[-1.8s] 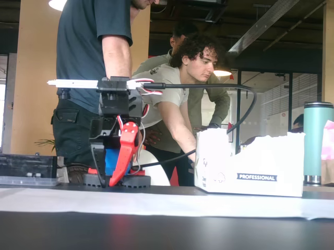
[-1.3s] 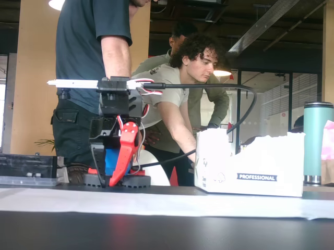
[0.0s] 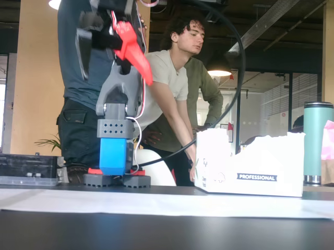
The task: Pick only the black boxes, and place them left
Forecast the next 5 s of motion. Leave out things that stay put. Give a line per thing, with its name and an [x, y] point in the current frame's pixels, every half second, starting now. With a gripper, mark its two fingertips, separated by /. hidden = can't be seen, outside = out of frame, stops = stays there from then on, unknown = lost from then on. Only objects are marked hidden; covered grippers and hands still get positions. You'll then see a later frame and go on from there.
black and white box: hidden hidden hidden hidden hidden hidden [62, 146] [197, 97] [244, 86] [248, 114] [252, 142]
green cube: hidden hidden hidden hidden hidden hidden [2, 189] [27, 190] [58, 191] [85, 192] [111, 193]
gripper: [90, 82]/[153, 93] [37, 54]/[110, 73] outside/[67, 70] outside/[39, 98] outside outside/[10, 209] [60, 173]/[85, 175] [201, 128]/[224, 124] [247, 110]/[264, 103] [250, 131]/[272, 128] [243, 119]/[286, 116]

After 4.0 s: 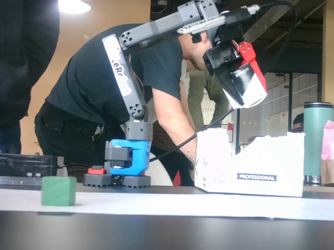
black and white box: [244, 86] [248, 114] [252, 142] [256, 170] stops
black and white box: hidden hidden hidden [1, 165] [15, 166] [29, 167] [55, 159] [131, 113] [196, 79] [217, 94] [237, 109]
green cube: [58, 191] [85, 192] [111, 193] [137, 193] [163, 194] [189, 195] [215, 197] [243, 198] [270, 199] [296, 199] [323, 200]
purple cube: hidden hidden hidden hidden hidden hidden [57, 190] [85, 191] [115, 192] [147, 193] [180, 194]
gripper: [247, 110]/[264, 103] [250, 131]/[272, 128] [243, 119]/[286, 116] [170, 80]/[226, 82] [62, 90]/[130, 106] [14, 130]/[85, 147] [23, 193]/[80, 200] [118, 142]/[141, 143] [201, 102]/[221, 99] [236, 91]/[253, 85] [242, 122]/[259, 121]

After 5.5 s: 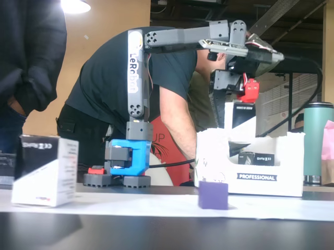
black and white box: [241, 122] [241, 169] [241, 169] [241, 169] [241, 169] [241, 169] [241, 169] hidden hidden [241, 169] [241, 169]
black and white box: [46, 171] [78, 172] [111, 173] [140, 175] [169, 176] [191, 177] [212, 177] [238, 178] [231, 174] [234, 116] [247, 86]
purple cube: [213, 195] [243, 196] [273, 197] [300, 198] [327, 199] hidden hidden hidden hidden hidden hidden
yellow cube: hidden hidden hidden hidden hidden hidden [196, 189] [218, 190] [237, 191] [255, 191] [273, 192]
gripper: [223, 141]/[243, 143] [223, 134]/[268, 138] [223, 109]/[268, 107] [198, 71]/[256, 70] [150, 75]/[229, 72] [158, 96]/[245, 93] [180, 143]/[275, 141] [206, 191]/[298, 187] [216, 195]/[245, 195] [219, 125]/[244, 124] [242, 95]/[262, 92]

